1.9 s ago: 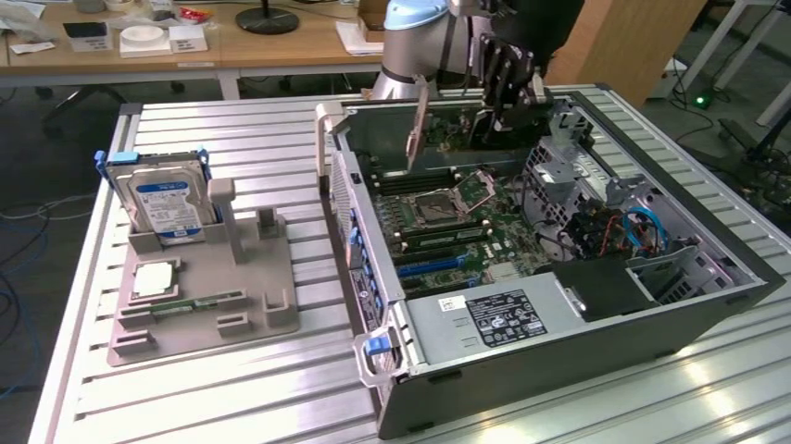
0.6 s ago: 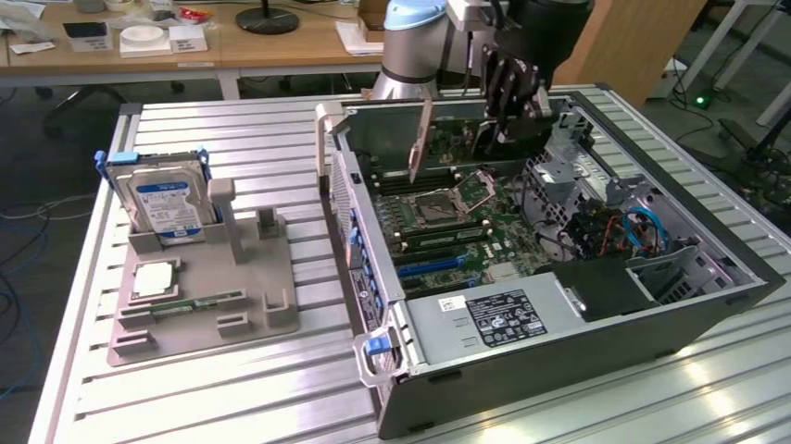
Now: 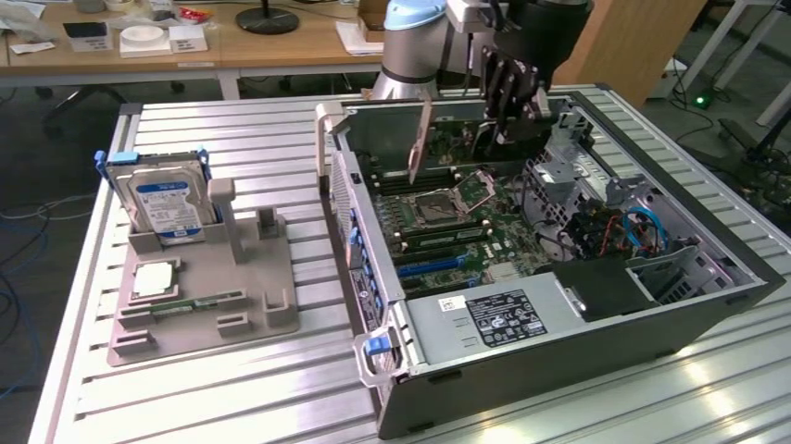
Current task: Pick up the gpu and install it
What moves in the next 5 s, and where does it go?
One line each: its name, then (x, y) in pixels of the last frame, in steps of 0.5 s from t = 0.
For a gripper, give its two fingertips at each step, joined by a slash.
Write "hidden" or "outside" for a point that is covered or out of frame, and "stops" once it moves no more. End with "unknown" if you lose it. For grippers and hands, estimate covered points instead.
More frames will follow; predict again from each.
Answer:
graphics card: (483, 142) (483, 142) (483, 142) (483, 143) (480, 146) (476, 148) (472, 150) (469, 154) (467, 159) (465, 165) (465, 170)
gripper: (487, 145)/(492, 156) (486, 145)/(492, 156) (486, 146)/(492, 156) (486, 146)/(492, 157) (486, 147)/(491, 158) (479, 150)/(484, 161) (477, 152)/(482, 163) (475, 156)/(480, 167) (471, 160)/(477, 171) (471, 167)/(476, 178) (470, 172)/(475, 183)

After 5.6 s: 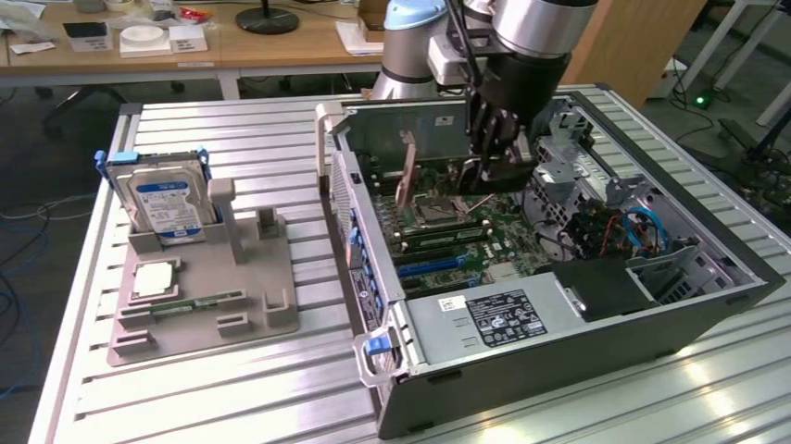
graphics card: (465, 176) (464, 179) (462, 184) (461, 190) (459, 195) (458, 200) (457, 204) (456, 208) (455, 212) (453, 215) (450, 219)
gripper: (472, 178)/(478, 190) (472, 180)/(478, 191) (469, 184)/(474, 196) (468, 190)/(473, 202) (467, 195)/(472, 206) (465, 199)/(470, 210) (463, 203)/(468, 214) (463, 207)/(468, 218) (462, 211)/(468, 222) (459, 213)/(464, 224) (458, 217)/(463, 228)

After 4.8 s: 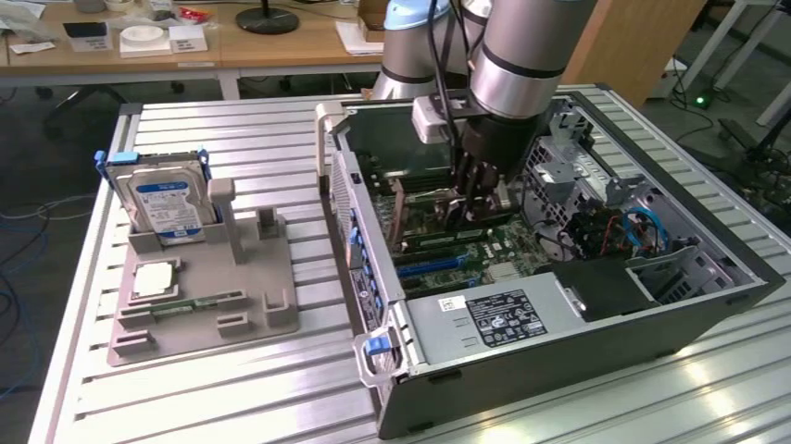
graphics card: (451, 217) (449, 221) (447, 225) (445, 229) (442, 232) (440, 236) (438, 240) (436, 243) (433, 245) stops
gripper: (458, 215)/(464, 227) (456, 219)/(460, 230) (456, 224)/(461, 235) (453, 228)/(457, 240) (449, 232)/(453, 243) (447, 236)/(451, 248) (444, 239)/(449, 251) (443, 242)/(447, 254) (440, 244)/(444, 255) stops

